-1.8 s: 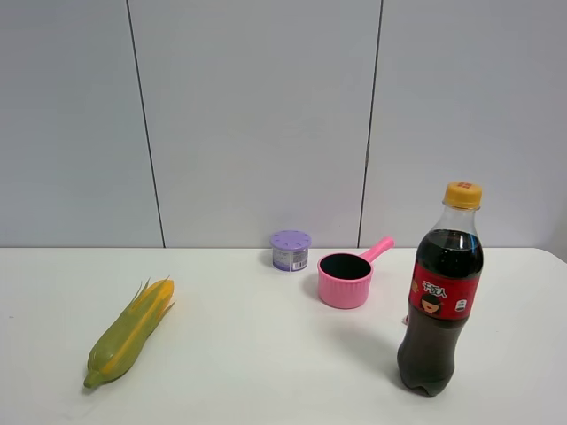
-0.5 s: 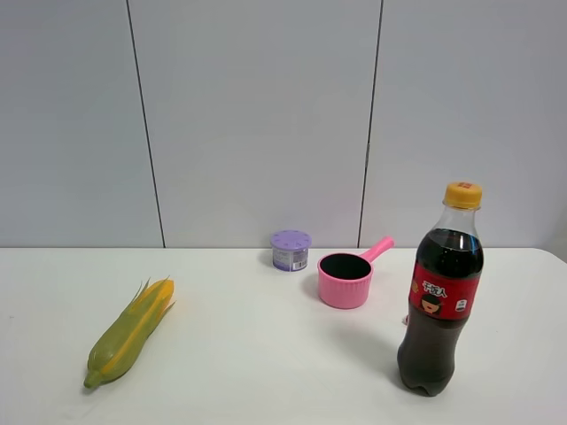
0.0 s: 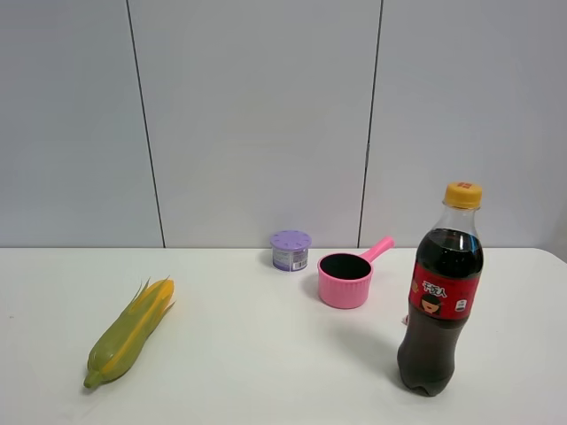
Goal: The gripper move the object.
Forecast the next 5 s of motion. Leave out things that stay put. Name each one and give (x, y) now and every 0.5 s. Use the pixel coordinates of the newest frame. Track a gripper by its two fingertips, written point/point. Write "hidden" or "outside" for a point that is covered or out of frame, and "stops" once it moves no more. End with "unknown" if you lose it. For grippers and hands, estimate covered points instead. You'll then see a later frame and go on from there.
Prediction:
black robot gripper: outside outside outside outside (245, 142)/(305, 138) (265, 195)/(323, 194) (266, 218)/(320, 221) (262, 231)/(313, 240) (268, 224)/(317, 233) (269, 239)/(316, 248) (269, 246)/(314, 256)

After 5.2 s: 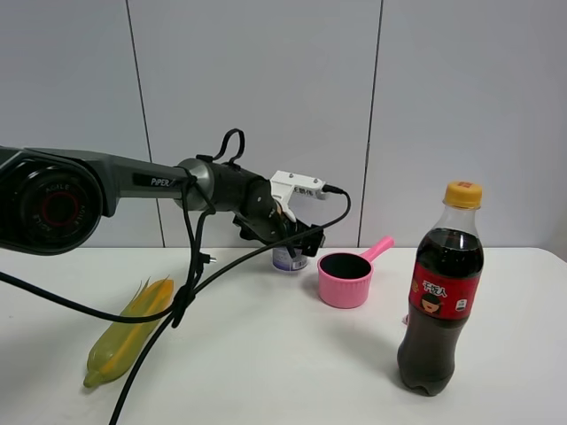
small container with purple lid: (291, 251) (290, 251) (290, 251) (286, 251) (265, 225) (231, 150) (194, 69) (135, 105) (111, 230) (127, 314) (146, 366)
black robot gripper: (268, 247)/(313, 257) (266, 247)/(311, 257) (266, 252)/(309, 262) (267, 254)/(304, 262) (246, 228)/(285, 240) (211, 152)/(253, 170) (173, 74)/(221, 96) (121, 116)/(158, 139) (103, 246)/(126, 273) (121, 329)/(136, 362) (139, 377)/(148, 416)

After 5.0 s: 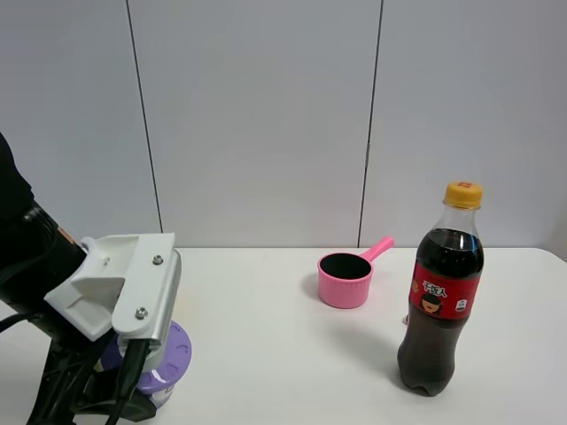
small container with purple lid: (146, 366) (161, 355) (160, 344) (164, 327) (170, 328) (178, 346) (183, 359) (183, 362) stops
black robot gripper: (139, 377)/(148, 416) (154, 368)/(167, 404) (153, 357)/(166, 391) (157, 336)/(175, 367) (164, 334)/(185, 364) (172, 352)/(194, 382) (175, 365)/(197, 395) (173, 364)/(197, 400) (172, 363)/(197, 402) (173, 349)/(197, 387) (171, 318)/(195, 355)

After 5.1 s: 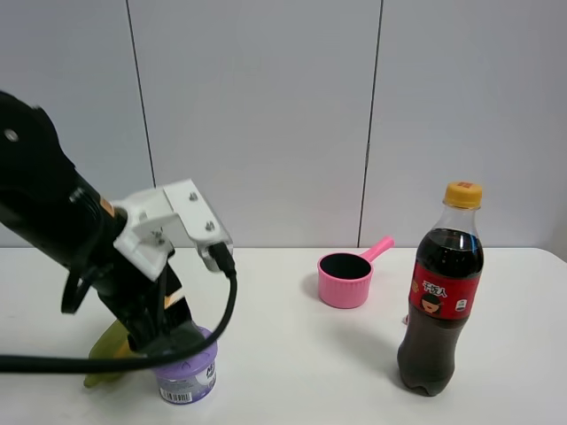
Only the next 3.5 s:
black robot gripper: (171, 310)/(195, 346) (81, 161)/(112, 192) outside outside outside outside outside outside

